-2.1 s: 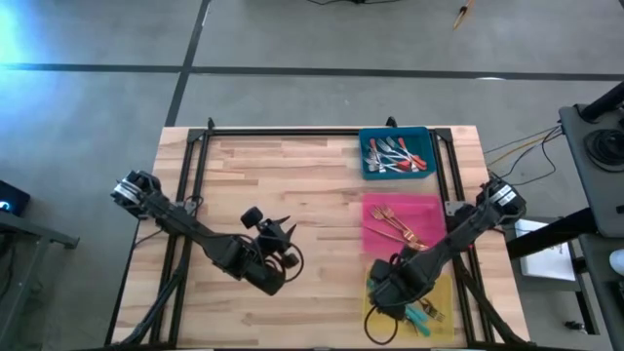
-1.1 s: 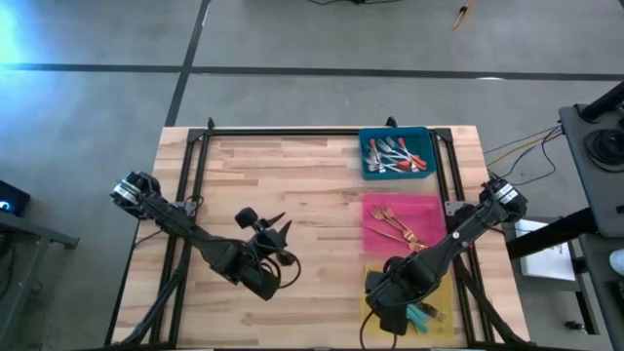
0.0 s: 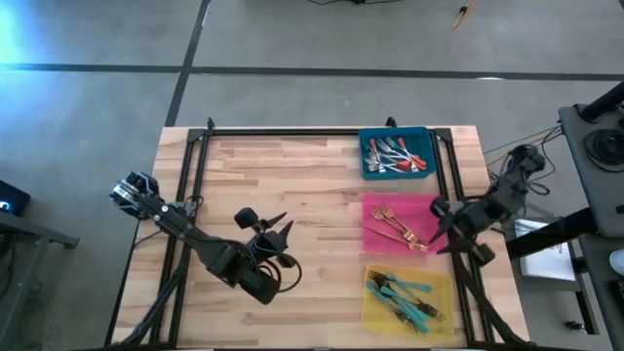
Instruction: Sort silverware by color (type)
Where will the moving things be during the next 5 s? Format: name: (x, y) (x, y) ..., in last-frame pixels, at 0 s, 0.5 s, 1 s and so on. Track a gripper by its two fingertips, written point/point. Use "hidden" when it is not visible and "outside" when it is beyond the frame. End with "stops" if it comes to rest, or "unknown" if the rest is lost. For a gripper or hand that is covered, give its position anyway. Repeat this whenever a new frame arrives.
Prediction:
robot's left gripper: (287, 213)/(292, 219) (286, 212)/(292, 218) (286, 213)/(292, 219) (286, 212)/(292, 219) (286, 212)/(291, 218) (286, 207)/(291, 213) (294, 216)/(298, 222) (282, 217)/(284, 225) (255, 201)/(257, 209) (249, 190)/(252, 197) (244, 187)/(247, 194)
robot's right gripper: (433, 257)/(427, 249) (428, 254)/(423, 246) (419, 258)/(414, 250) (399, 214)/(398, 206) (410, 153)/(414, 150) (416, 147)/(420, 145) stops

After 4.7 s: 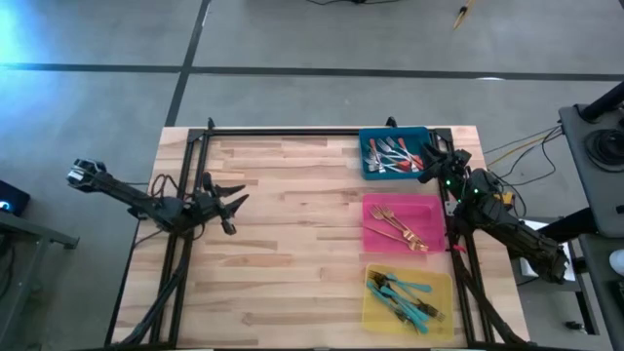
robot's left gripper: (246, 187)/(249, 194) (243, 189)/(246, 195) (241, 181)/(245, 187) (219, 154)/(225, 156) (215, 151)/(222, 153) stops

